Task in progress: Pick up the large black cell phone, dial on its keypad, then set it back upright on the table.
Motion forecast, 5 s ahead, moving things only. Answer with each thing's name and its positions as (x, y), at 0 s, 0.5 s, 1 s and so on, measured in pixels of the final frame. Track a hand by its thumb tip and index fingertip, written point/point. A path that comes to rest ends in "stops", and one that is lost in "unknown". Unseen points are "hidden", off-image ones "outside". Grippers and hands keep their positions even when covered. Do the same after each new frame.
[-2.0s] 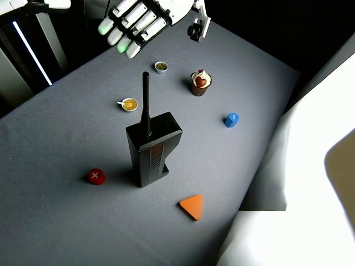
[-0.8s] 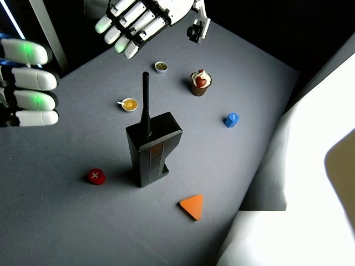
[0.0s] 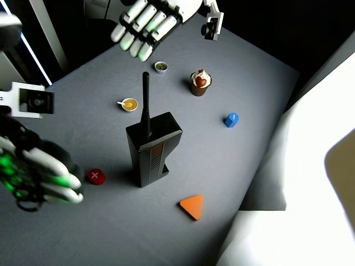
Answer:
left robot hand: (19, 28)/(79, 181) (73, 66)/(121, 184) (108, 81)/(143, 187) (135, 92)/(159, 192) (135, 103)/(154, 199) (139, 108)/(156, 200) (145, 112)/(160, 198) (150, 115)/(165, 195) (155, 114)/(173, 173) (160, 113)/(182, 152) (157, 108)/(186, 131)
right robot hand: (124, 2)/(113, 39) (124, 0)/(112, 30) (125, 3)/(115, 35) (125, 7)/(118, 42) (126, 9)/(123, 47) (130, 12)/(130, 51) (134, 15)/(137, 54) (139, 18)/(144, 57) (138, 17)/(143, 56) (137, 16)/(142, 54) (137, 16)/(141, 53)

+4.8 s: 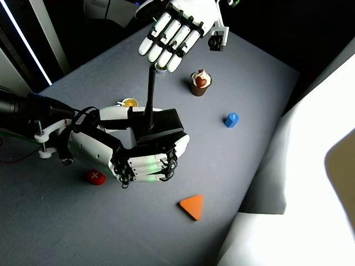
large black cell phone: (155, 141) (150, 129) (127, 116) (113, 100) (100, 84) (92, 73) (91, 72) (90, 71) (90, 71) stops
left robot hand: (163, 112)/(187, 136) (143, 100)/(183, 117) (120, 81)/(164, 100) (98, 63)/(148, 71) (77, 44)/(132, 39) (63, 33)/(122, 20) (62, 31)/(121, 20) (61, 30)/(120, 20) (60, 30)/(120, 20) stops
right robot hand: (137, 16)/(141, 53) (136, 16)/(140, 53) (144, 29)/(140, 56) (154, 33)/(144, 60) (165, 35)/(149, 64) (170, 38)/(149, 67) (166, 41)/(140, 67) (164, 45)/(136, 70) (173, 49)/(151, 83) (167, 47)/(140, 78) (158, 44)/(123, 68)

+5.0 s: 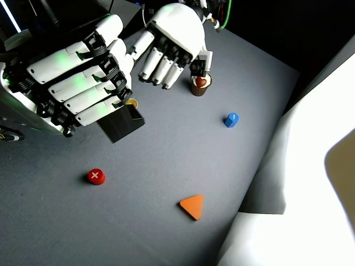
large black cell phone: (88, 69) (90, 81) (92, 91) (94, 95) (95, 100) (94, 107) (92, 115) (92, 122) (93, 125) stops
left robot hand: (58, 28)/(119, 17) (63, 40)/(121, 34) (67, 51)/(123, 49) (71, 58)/(124, 58) (75, 65)/(125, 66) (75, 76)/(124, 80) (75, 86)/(123, 93) (80, 94)/(122, 105) (84, 98)/(122, 110) stops
right robot hand: (158, 44)/(123, 68) (167, 38)/(140, 62) (171, 31)/(152, 59) (151, 19)/(147, 69) (130, 7)/(143, 78) (137, 6)/(149, 82) (144, 6)/(156, 85) (144, 17)/(154, 92) (141, 18)/(152, 91) (146, 26)/(157, 93) (154, 35)/(164, 93)

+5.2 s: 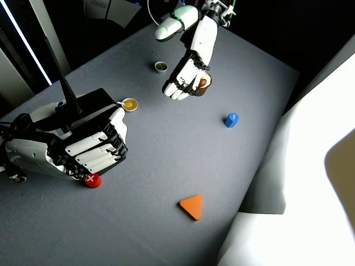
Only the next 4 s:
large black cell phone: (93, 125) (93, 125) (92, 125) (91, 125) (89, 128) (84, 125) stops
left robot hand: (86, 97)/(122, 109) (86, 96)/(123, 108) (84, 97)/(120, 109) (83, 98)/(120, 109) (92, 93)/(134, 131) (56, 74)/(129, 153) (40, 71)/(126, 157) (27, 66)/(120, 156) (12, 58)/(110, 155)
right robot hand: (156, 37)/(166, 93) (155, 32)/(165, 90) (149, 30)/(158, 89) (147, 29)/(158, 89) (150, 28)/(160, 88) stops

